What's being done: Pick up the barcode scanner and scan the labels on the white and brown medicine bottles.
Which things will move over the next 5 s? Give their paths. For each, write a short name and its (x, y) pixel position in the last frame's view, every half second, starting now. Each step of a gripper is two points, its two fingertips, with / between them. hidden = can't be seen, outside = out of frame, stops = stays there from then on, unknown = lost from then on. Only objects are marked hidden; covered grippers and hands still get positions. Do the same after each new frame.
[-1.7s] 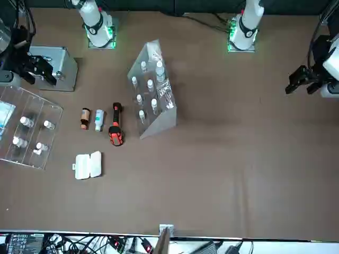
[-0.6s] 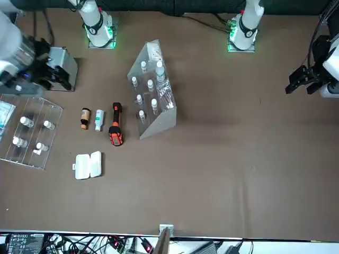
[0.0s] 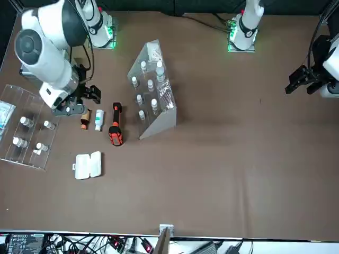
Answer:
orange and black barcode scanner: (116, 125) (116, 125) (116, 125) (116, 125) (116, 125) (116, 125) (116, 125) (116, 125) (116, 126) (114, 125) (106, 116)
left gripper: (99, 103)/(81, 103) (106, 107)/(89, 107) (114, 112)/(98, 112) (121, 117)/(106, 117) (122, 118)/(108, 118) (123, 119)/(110, 119) (122, 119)/(111, 118) (121, 119)/(112, 118) (120, 119)/(113, 118) (119, 117)/(111, 117) (111, 109)/(103, 108)

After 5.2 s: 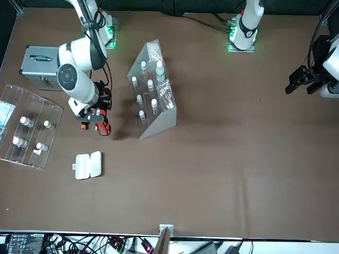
orange and black barcode scanner: (103, 112) (94, 104) (91, 101) (91, 99) (91, 98) (88, 97) (77, 95) (72, 94) (72, 96) (73, 97) (76, 99)
left gripper: (108, 105)/(100, 105) (99, 96)/(90, 96) (95, 94)/(86, 94) (94, 92)/(85, 93) (95, 91)/(86, 92) (91, 89)/(82, 90) (81, 86)/(72, 88) (76, 86)/(67, 87) (77, 87)/(68, 89) (77, 89)/(68, 90) (80, 91)/(71, 92)

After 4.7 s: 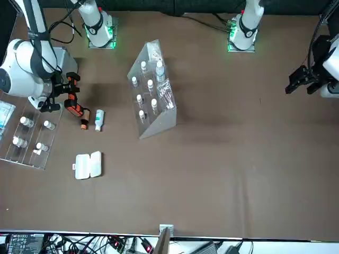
orange and black barcode scanner: (73, 97) (77, 100) (82, 103) (93, 110) (104, 117) (115, 124) (117, 125) stops
left gripper: (77, 89)/(68, 91) (82, 92)/(73, 93) (86, 96)/(77, 96) (98, 103)/(89, 103) (109, 110)/(101, 109) (121, 116)/(113, 116) (122, 117)/(114, 117) (125, 121)/(113, 120) (115, 121)/(98, 120) (92, 113)/(73, 112) (66, 102)/(46, 101)

